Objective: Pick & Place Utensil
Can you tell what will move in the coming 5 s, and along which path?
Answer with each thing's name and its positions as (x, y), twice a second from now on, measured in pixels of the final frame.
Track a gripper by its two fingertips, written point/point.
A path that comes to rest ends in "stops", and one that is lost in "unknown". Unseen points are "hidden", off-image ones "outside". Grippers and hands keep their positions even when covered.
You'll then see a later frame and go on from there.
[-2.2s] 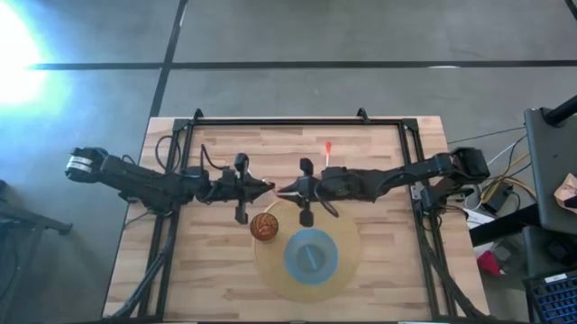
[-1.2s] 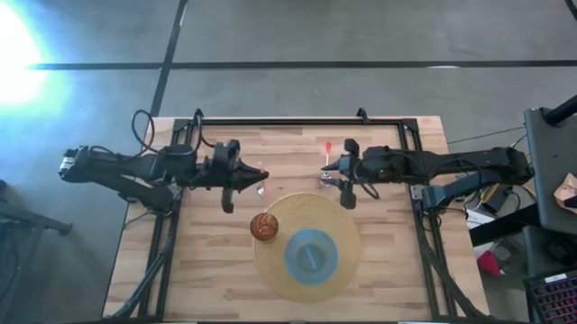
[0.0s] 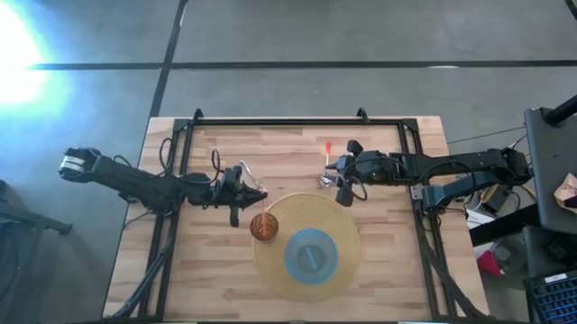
robot's left gripper: (267, 195)/(267, 195) (267, 196)/(267, 197) (266, 195)/(267, 201) (264, 195)/(265, 205) (257, 194)/(259, 204) (245, 194)/(248, 204) (232, 195)/(234, 204) (231, 202)/(231, 213) (242, 229)/(239, 241) (255, 234)/(250, 246) (254, 229)/(249, 242)
robot's right gripper: (324, 176)/(325, 168) (324, 175)/(325, 169) (324, 176)/(325, 169) (324, 176)/(326, 168) (324, 176)/(326, 168) (323, 176)/(326, 168) (327, 154)/(332, 148) (333, 146)/(338, 142) (337, 142)/(343, 138) (330, 148)/(336, 143) (325, 163)/(331, 159)

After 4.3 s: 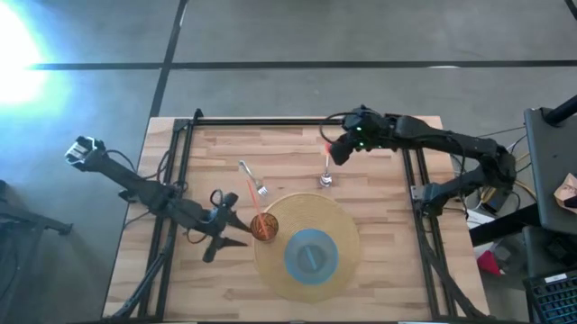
robot's right gripper: (334, 143)/(340, 139) (327, 158)/(333, 153) (324, 168)/(330, 164) (322, 167)/(328, 164) (324, 165)/(331, 162) (321, 165)/(328, 163) (321, 166)/(328, 164) (324, 166)/(330, 165) (328, 162)/(331, 162) stops

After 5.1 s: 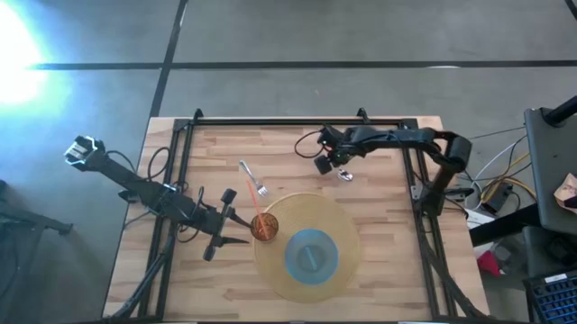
spoon with red handle tip: (335, 162) (326, 173) (317, 184) (310, 201) (306, 222) (304, 233) (306, 237) stops
robot's right gripper: (332, 161)/(332, 161) (331, 167)/(331, 167) (323, 179)/(323, 179) (306, 210)/(306, 210) (302, 230)/(302, 229) (302, 232)/(302, 231) (302, 237)/(302, 236) stops

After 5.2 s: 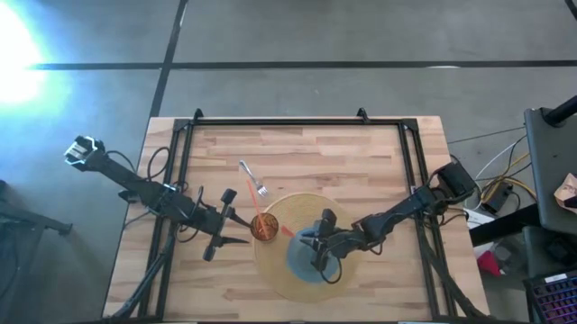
robot's left gripper: (254, 229)/(249, 242) (254, 229)/(249, 242) (254, 222)/(251, 235) (240, 213)/(237, 225) (219, 175)/(220, 187) (211, 146)/(214, 157) (220, 141)/(222, 152) (227, 144)/(228, 153) (235, 150)/(236, 159) (243, 156)/(243, 165) (246, 163)/(244, 172)
robot's right gripper: (300, 240)/(301, 235) (299, 240)/(301, 233) (302, 235)/(303, 229) (318, 212)/(320, 204) (323, 202)/(326, 194) stops

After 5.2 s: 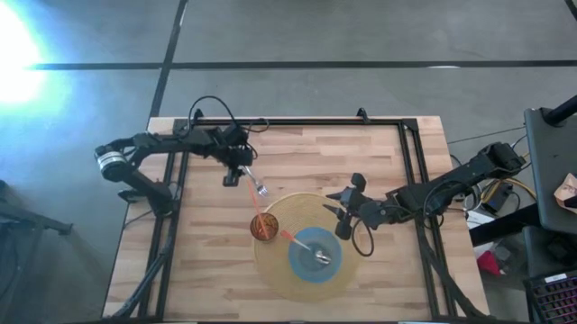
metal fork: (253, 179) (253, 179) (253, 178) (253, 175) (249, 166) (246, 158) (245, 148) (247, 135) (257, 128) (287, 152) (308, 178)
robot's left gripper: (248, 164)/(246, 173) (252, 168)/(250, 176) (253, 171)/(251, 179) (251, 173)/(251, 174) (248, 174)/(248, 174) (240, 164)/(240, 164) (235, 147)/(235, 147) (238, 133)/(238, 134) (254, 128)/(254, 129) (283, 149)/(283, 150) (303, 174)/(303, 175)
robot's right gripper: (324, 205)/(326, 197) (323, 205)/(326, 197) (323, 205)/(326, 197) (323, 204)/(326, 197) (323, 205)/(326, 197) (323, 204)/(326, 197) (325, 202)/(328, 193) (335, 186)/(338, 179) (340, 181)/(343, 174) (342, 175)/(345, 168) (347, 163)/(350, 157)

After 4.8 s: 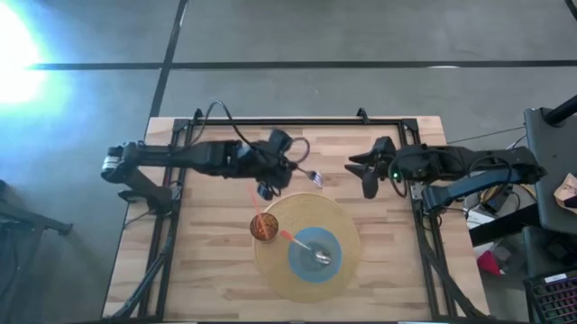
metal fork: (302, 171) (316, 189) (322, 197) (325, 199) (328, 200) (330, 200) (331, 200) (333, 199) (336, 195) (340, 189) (343, 189)
robot's left gripper: (296, 166)/(296, 166) (309, 183)/(309, 184) (312, 190)/(312, 190) (315, 191)/(315, 191) (318, 191)/(318, 192) (321, 191)/(321, 191) (322, 191)/(322, 191) (322, 189)/(321, 190) (322, 186)/(320, 190) (319, 172)/(316, 182) (312, 159)/(311, 172)
robot's right gripper: (346, 166)/(349, 160) (345, 163)/(348, 156) (336, 183)/(340, 177) (324, 200)/(326, 193) (324, 196)/(326, 189) (322, 201)/(323, 195) (324, 200)/(325, 197) (326, 196)/(326, 196) (330, 195)/(330, 195) (341, 193)/(341, 193) (352, 196)/(352, 196)

